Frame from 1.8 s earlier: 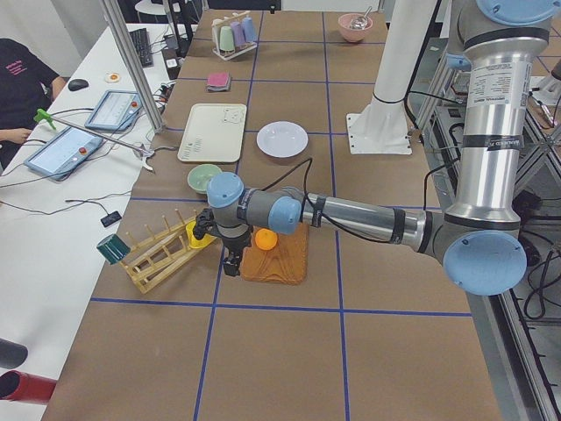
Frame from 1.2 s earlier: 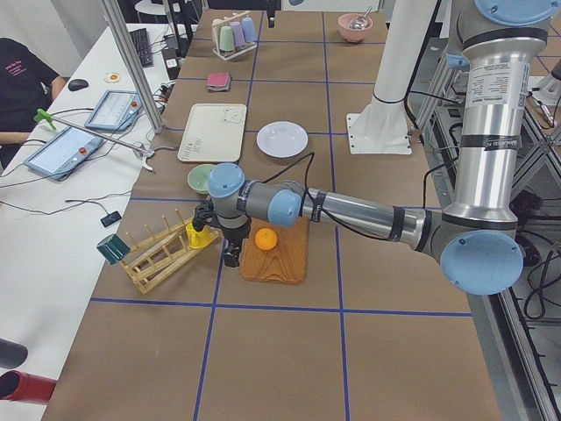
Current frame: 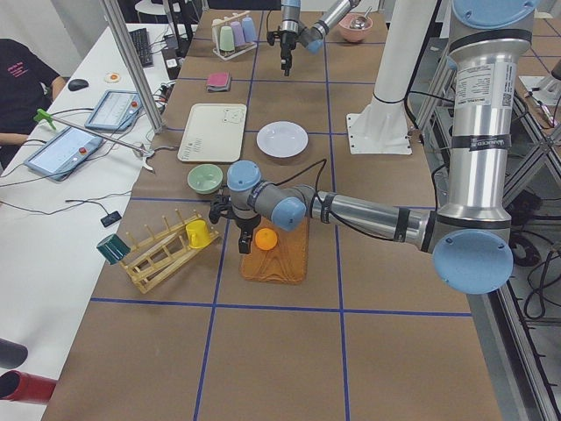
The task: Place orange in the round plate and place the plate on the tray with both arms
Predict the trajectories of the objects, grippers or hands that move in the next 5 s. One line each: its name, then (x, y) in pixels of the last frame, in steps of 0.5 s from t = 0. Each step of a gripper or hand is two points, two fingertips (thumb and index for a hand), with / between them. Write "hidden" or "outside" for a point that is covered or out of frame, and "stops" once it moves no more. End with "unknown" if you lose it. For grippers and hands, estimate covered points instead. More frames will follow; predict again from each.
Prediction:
orange: (266, 239) (266, 239) (266, 239) (266, 239) (266, 239) (268, 214) (272, 174) (278, 144) (292, 138) stops
left gripper: (244, 253)/(246, 248) (251, 248)/(254, 242) (256, 246)/(259, 239) (258, 247)/(261, 238) (260, 249)/(263, 236) (264, 224)/(267, 211) (269, 182)/(271, 171) (277, 151)/(278, 140) (291, 146)/(291, 134) stops
right gripper: (287, 76)/(288, 73) (291, 88)/(292, 84) (293, 94)/(294, 90) (292, 95)/(294, 91) (292, 96)/(294, 92) (289, 102)/(291, 100) (284, 111)/(288, 111) (281, 119)/(285, 121) (281, 123)/(284, 126) stops
human hand on the left: (26, 135)/(27, 139) (26, 135)/(27, 139) (26, 135)/(27, 139) (26, 135)/(27, 139) (26, 135)/(27, 139) (40, 121)/(43, 125) (61, 97)/(70, 103) (77, 81)/(89, 87) stops

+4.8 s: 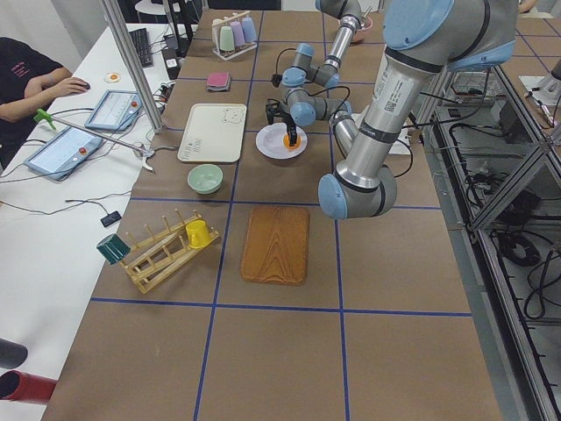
orange: (292, 141) (291, 142) (290, 143) (289, 144) (288, 146) (265, 139) (241, 131) (214, 120) (207, 121) (210, 126) (211, 126)
round white plate: (281, 140) (281, 141) (281, 141) (281, 143) (280, 145) (262, 137) (242, 128) (222, 118) (216, 118) (218, 122) (218, 123)
left gripper: (293, 146)/(292, 135) (288, 145)/(289, 135) (284, 143)/(285, 134) (277, 141)/(278, 134) (268, 140)/(270, 133) (255, 148)/(257, 143) (242, 158)/(245, 153) (233, 170)/(236, 165) (230, 175)/(233, 170) (230, 177)/(233, 172) (230, 179)/(233, 174)
right gripper: (281, 125)/(284, 128) (281, 125)/(284, 128) (281, 125)/(284, 129) (281, 126)/(284, 130) (281, 128)/(283, 131) (266, 120)/(269, 124) (250, 112)/(253, 115) (234, 103)/(236, 107) (229, 104)/(232, 107) (232, 105)/(235, 108) (242, 94)/(244, 97)
human hand on the left: (78, 81)/(90, 86) (78, 81)/(90, 86) (78, 81)/(90, 86) (78, 81)/(90, 86) (77, 81)/(89, 87) (77, 80)/(89, 86) (77, 80)/(89, 85) (77, 80)/(89, 86) (77, 81)/(89, 87) (71, 84)/(83, 90) (46, 99)/(53, 105)
human hand on the right: (33, 89)/(26, 96) (75, 62)/(75, 66) (117, 36)/(123, 35) (132, 30)/(141, 28) (134, 33)/(144, 33) (134, 34)/(144, 34) (133, 34)/(144, 34) (133, 35)/(144, 35) (131, 32)/(140, 30) (117, 37)/(123, 34) (69, 74)/(69, 75)

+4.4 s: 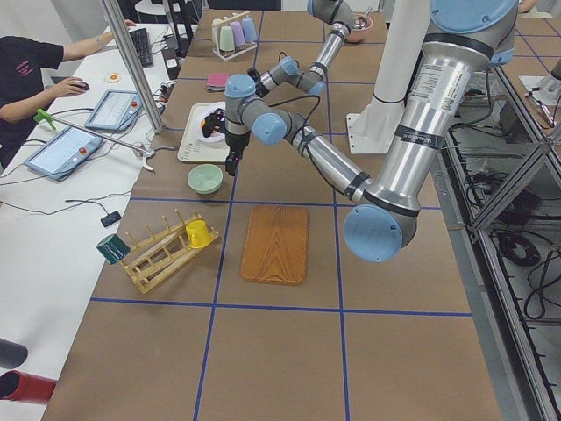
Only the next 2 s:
left gripper: (230, 176)/(233, 171) (230, 179)/(233, 174) (230, 181)/(233, 176) (231, 205)/(234, 200) (232, 229)/(236, 224)
right gripper: (230, 107)/(232, 111) (240, 97)/(242, 99) (249, 86)/(252, 88) (249, 63)/(251, 63) (248, 39)/(250, 37)
human hand on the left: (77, 81)/(89, 87) (52, 96)/(60, 101) (27, 111)/(31, 116) (32, 113)/(40, 122) (40, 114)/(52, 128)
human hand on the right: (128, 28)/(136, 24) (80, 65)/(82, 65) (32, 102)/(28, 107) outside outside

